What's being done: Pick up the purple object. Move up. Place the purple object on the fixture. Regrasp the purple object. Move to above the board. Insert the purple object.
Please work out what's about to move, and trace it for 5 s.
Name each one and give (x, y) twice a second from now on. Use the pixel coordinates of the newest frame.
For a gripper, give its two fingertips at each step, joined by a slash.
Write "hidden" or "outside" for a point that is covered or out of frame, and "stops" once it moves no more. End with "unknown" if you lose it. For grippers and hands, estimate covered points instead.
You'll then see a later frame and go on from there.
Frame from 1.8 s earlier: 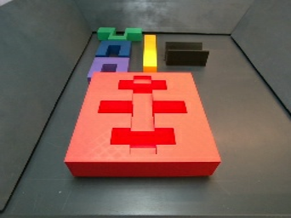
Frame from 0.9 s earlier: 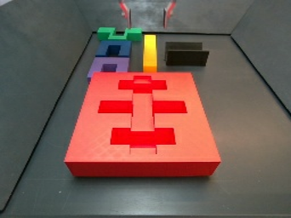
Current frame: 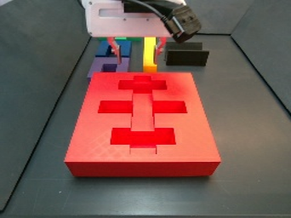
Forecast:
purple U-shaped block: (109, 70) (109, 70) (109, 70) (109, 70) (111, 70) (112, 70) (113, 68) (119, 58) (129, 43) (139, 27) (148, 22)
gripper: (154, 62)/(121, 62) (149, 70)/(117, 70) (143, 74)/(111, 73) (142, 79)/(111, 78) (133, 80)/(119, 80) (132, 80)/(119, 80) (132, 80)/(118, 79) (135, 74)/(121, 73) (138, 56)/(123, 56) (162, 32)/(146, 32) (171, 25)/(155, 24)

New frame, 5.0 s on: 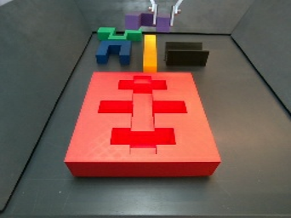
purple U-shaped block: (148, 22) (156, 20) (166, 20) (169, 21) (174, 26) (180, 31) (186, 37) (190, 42) (191, 45) stops
gripper: (171, 25)/(155, 24) (180, 23)/(164, 21) (188, 16)/(173, 17) (191, 15)/(176, 15) (196, 17)/(181, 17) (202, 21)/(187, 21) (206, 33)/(192, 34) (212, 40)/(199, 41) (218, 40)/(193, 42) (229, 21)/(197, 24) (234, 16)/(203, 18)

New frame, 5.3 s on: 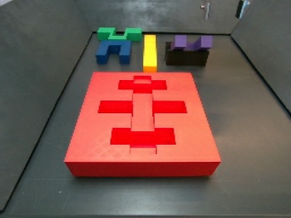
purple U-shaped block: (191, 45) (191, 45) (191, 45) (191, 45) (191, 45) (190, 45) (189, 45) (189, 45) (189, 42) (195, 25) hidden
gripper: (238, 16)/(207, 19) (242, 18)/(210, 20) (238, 19)/(206, 22) (229, 30)/(199, 31) (223, 37)/(194, 38) (217, 45)/(189, 45) (208, 45)/(196, 45) (208, 45)/(195, 45) (208, 46)/(195, 46) (217, 15)/(203, 15) outside

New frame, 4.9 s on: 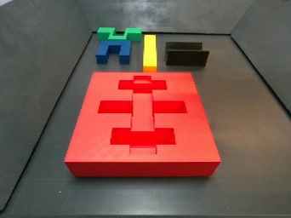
purple U-shaped block: hidden hidden hidden hidden (131, 1) (142, 29) (148, 82) (144, 98) (144, 104) (145, 110) (145, 115)
gripper: outside outside outside outside outside (188, 11)/(158, 13) (189, 76)/(161, 79) (183, 87)/(155, 89) (184, 99)/(156, 100) (181, 104)/(154, 105) (184, 106)/(157, 106)

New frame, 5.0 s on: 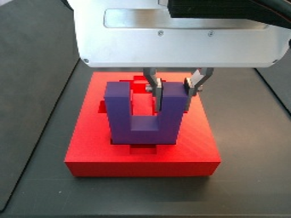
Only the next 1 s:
purple U-shaped block: (145, 115) (143, 121) (144, 133)
gripper: (184, 106)/(157, 106) (181, 111)/(155, 111) (178, 126)/(155, 126)

